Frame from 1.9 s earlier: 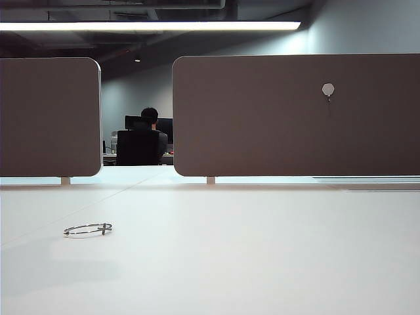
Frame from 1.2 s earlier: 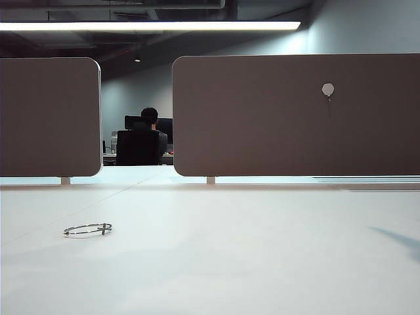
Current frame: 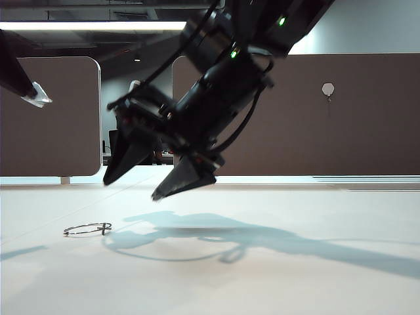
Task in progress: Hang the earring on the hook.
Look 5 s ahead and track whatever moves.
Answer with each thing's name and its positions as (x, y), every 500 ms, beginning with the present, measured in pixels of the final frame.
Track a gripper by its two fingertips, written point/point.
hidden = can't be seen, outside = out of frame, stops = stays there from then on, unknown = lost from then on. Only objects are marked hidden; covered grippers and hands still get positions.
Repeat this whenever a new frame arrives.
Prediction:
silver hoop earring: (88, 229) (88, 229) (88, 229) (125, 168) (163, 106) (276, 49) (334, 109) (348, 184) stops
robot's left gripper: outside/(35, 98) outside/(5, 133) outside/(20, 116) outside/(26, 108) (1, 90)/(48, 73) (57, 54)/(100, 34) (143, 70)/(177, 56) (166, 102)/(198, 90) (164, 37)/(166, 37) outside outside
robot's right gripper: (101, 184)/(151, 200) (83, 205)/(138, 206) (90, 229)/(128, 227) (111, 230)/(114, 230) (172, 90)/(174, 91) (294, 36)/(296, 37) (334, 67)/(335, 67) (335, 82)/(336, 82) (342, 16)/(344, 17) (375, 3)/(377, 4) outside

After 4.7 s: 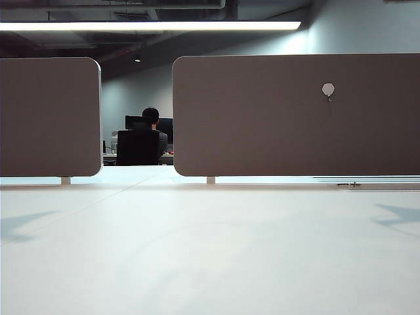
silver hoop earring: (348, 184) (348, 184) (348, 184) (348, 184) (348, 184) (348, 184) (348, 184) (348, 184) (351, 184) (346, 161) (335, 124)
robot's left gripper: outside outside (127, 8)/(129, 7) (178, 62)/(195, 53) (197, 107)/(220, 97) (202, 110)/(225, 100) (202, 118)/(226, 107) (202, 119)/(225, 109) (201, 124)/(225, 113) stops
robot's right gripper: outside outside outside (378, 104)/(379, 104) (346, 127)/(363, 132) (344, 160)/(368, 167) (347, 176)/(371, 182) (350, 179)/(371, 182) (357, 182)/(370, 184) (358, 168)/(360, 168) (340, 110)/(342, 111)

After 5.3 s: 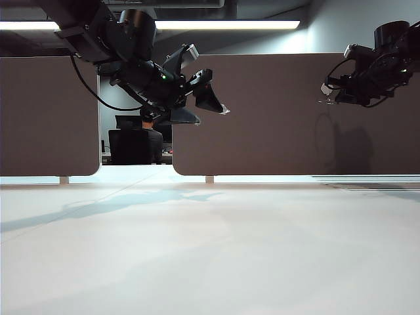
silver hoop earring: (328, 102) (326, 77) (331, 87) (333, 102) (332, 109) (328, 111) stops
robot's left gripper: (201, 120)/(225, 109) (201, 115)/(224, 106) (201, 115)/(224, 105) (199, 114)/(223, 106) (199, 114)/(223, 106) (199, 115)/(223, 106) (200, 96)/(216, 90) outside outside outside outside
robot's right gripper: (336, 99)/(337, 99) (335, 74)/(337, 74) (339, 77)/(340, 77) (337, 102)/(338, 101) (338, 108)/(346, 108) (336, 109)/(345, 109) (353, 87)/(359, 86) (341, 24)/(343, 24) outside outside (410, 31)/(413, 33)

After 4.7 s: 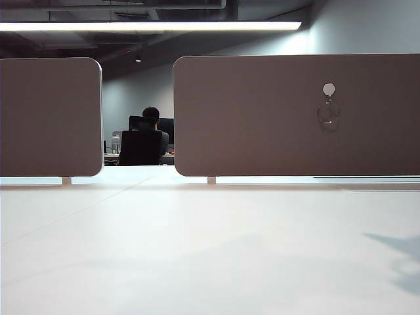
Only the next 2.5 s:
robot's right gripper: outside (391, 69)/(393, 70) (390, 152)/(392, 154) outside outside outside

